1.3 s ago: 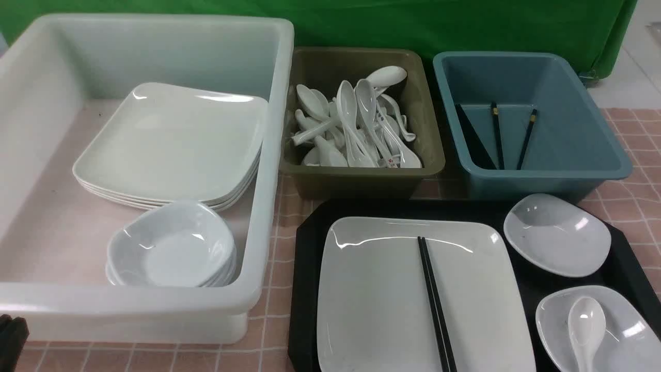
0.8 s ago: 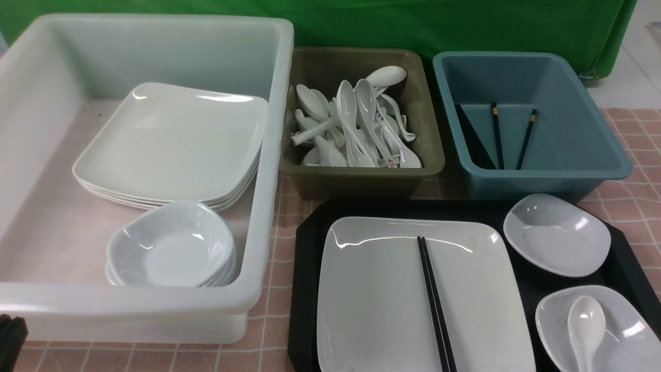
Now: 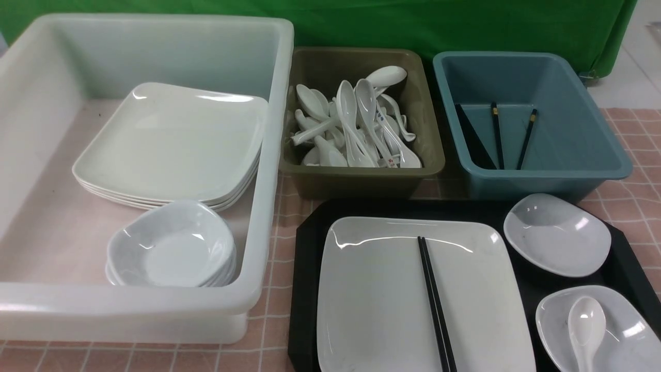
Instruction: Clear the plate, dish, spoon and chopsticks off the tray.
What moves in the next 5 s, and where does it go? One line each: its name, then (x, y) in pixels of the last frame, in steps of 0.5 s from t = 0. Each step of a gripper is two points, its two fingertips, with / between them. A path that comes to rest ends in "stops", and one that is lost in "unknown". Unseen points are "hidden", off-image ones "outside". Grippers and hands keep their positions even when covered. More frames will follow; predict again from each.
white soup spoon: (586, 335) (586, 335) (586, 335) (586, 335) hidden (585, 322) (505, 179) (425, 108) (390, 143) stops
robot's left gripper: outside outside (167, 169)/(168, 169) (374, 264)/(374, 264) (435, 296)/(435, 296) (473, 269)/(474, 270) (347, 122)/(348, 122) (302, 139)/(302, 140) (403, 255)/(404, 256) outside (457, 370)/outside
robot's right gripper: outside outside outside (599, 354)/(642, 355) (568, 363)/(611, 369) (568, 361)/(592, 365) (497, 166)/(516, 172) (379, 79)/(395, 86) (461, 66)/(477, 66) (601, 113)/(608, 112) (657, 223)/outside

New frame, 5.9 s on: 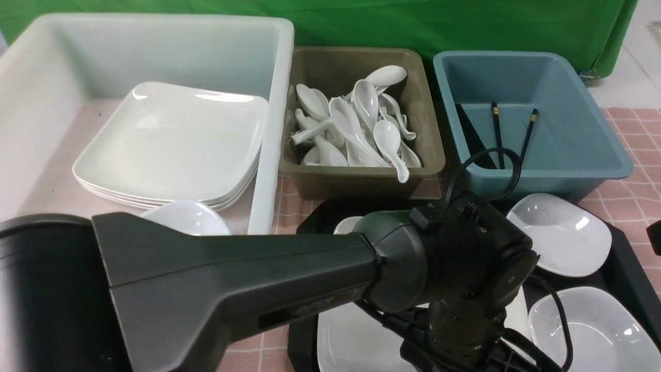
pair of black chopsticks: hidden (506, 287) (545, 157) (557, 71) (533, 72) (513, 87) (501, 124) (496, 138) stops
small white dish: (593, 335) (593, 335) (593, 335) (593, 335) (593, 335) (593, 335) (593, 335) (593, 335) (593, 335) (594, 333) (591, 308)
robot's left gripper: outside (457, 354)/(466, 359) (540, 186)/(551, 186) (563, 86)/(572, 87) (528, 109)/(536, 111) (500, 119)/(516, 124) (470, 138)/(485, 143) (440, 140)/(440, 140) (434, 328)/(435, 329) (447, 329)/(448, 329) (437, 315)/(437, 316)
robot's right gripper: (656, 238)/outside (655, 238)/outside outside outside outside outside outside (606, 347)/(636, 322) outside/(601, 360) outside/(577, 367) (568, 354)/(575, 347)

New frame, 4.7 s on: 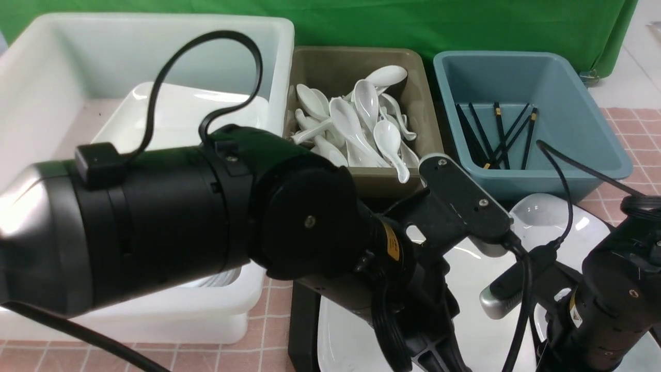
small white dish: (595, 333) (589, 291) (308, 126) (176, 207) (170, 242) stops
small white dish: (558, 235) (558, 235) (558, 235) (558, 235) (558, 235) (558, 235) (558, 235) (558, 235) (566, 231) (582, 220) (340, 129)
robot's left gripper: (447, 328)/(447, 329) (399, 263)/(399, 264) (85, 115)/(86, 115) (14, 196)/(15, 196) (22, 194)/(23, 194) (205, 214)/(205, 214) (421, 233)/(421, 233) (455, 215)/(455, 215) (453, 213)/(454, 214) (426, 188)/(426, 189) (104, 74)/(105, 74)
robot's right gripper: outside/(569, 368) (566, 301)/(572, 297) (301, 137)/(308, 132) (156, 220)/(162, 215) (145, 244)/(180, 211) (423, 87)/(426, 85) (566, 271)/(600, 249) (543, 279)/(569, 252) (538, 270)/(548, 260) (556, 231)/(560, 227) (298, 132)/(303, 127)

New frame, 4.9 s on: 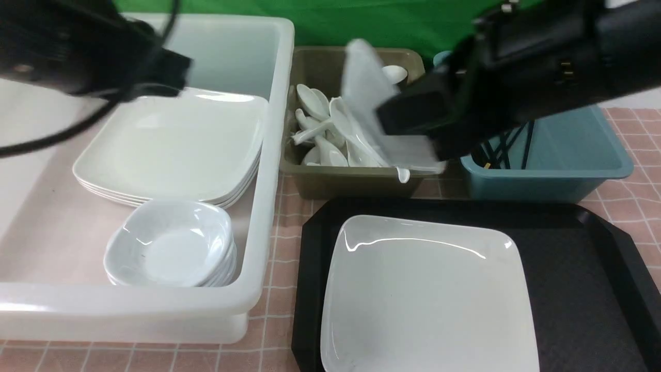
small white dish: (387, 112) (153, 198) (159, 216) (165, 233) (167, 240) stops
large square white plate: (429, 301) (429, 301) (429, 301) (429, 301) (429, 301) (429, 301) (432, 298) (450, 287) (478, 187) (317, 72) (200, 53)
robot's left gripper: (169, 78)/(170, 78) outside outside (155, 196)/(156, 196) (305, 247)/(306, 247) (382, 233)/(382, 234) (398, 243)/(398, 243) (335, 192)/(336, 192) (138, 93)/(139, 93) outside outside
robot's right gripper: (372, 120)/(377, 116) (137, 210)/(142, 204) (138, 249)/(163, 214) (433, 88)/(435, 86) (599, 223)/(603, 223) (501, 239)/(528, 244) (486, 253)/(502, 254) (514, 222)/(521, 221) (575, 97)/(581, 96) outside outside

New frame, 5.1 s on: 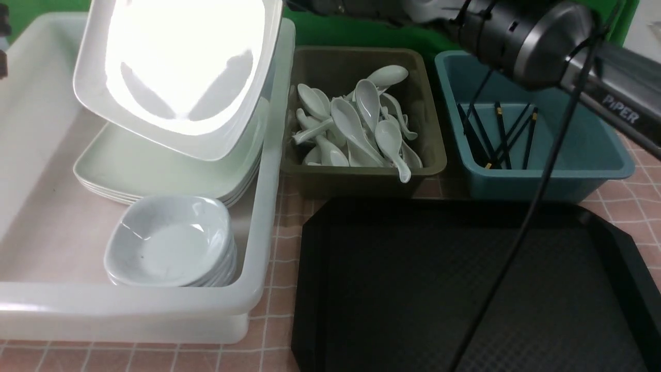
large square white plate: (181, 54) (183, 98) (186, 110) (176, 128) (170, 139) stops
robot's left gripper: outside (63, 62)/(64, 62) (73, 64)/(74, 64) (68, 66)/(68, 66) (98, 85)/(98, 85) (201, 123)/(201, 124) (178, 86)/(179, 86) (120, 259)/(121, 260) (117, 253)/(118, 253) (69, 245)/(70, 245) (9, 312)/(11, 312)
robot's right gripper: outside (254, 28)/(260, 27) (243, 30)/(258, 26) (241, 26)/(261, 21) outside outside outside outside outside stops

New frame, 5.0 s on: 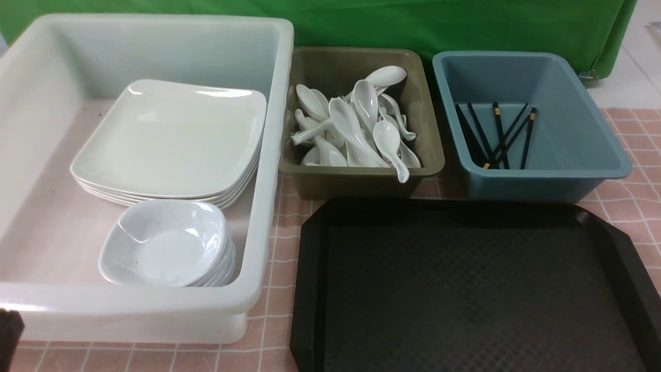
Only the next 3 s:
robot's left gripper: (13, 317)/(15, 318) (21, 328)/(22, 328) stops

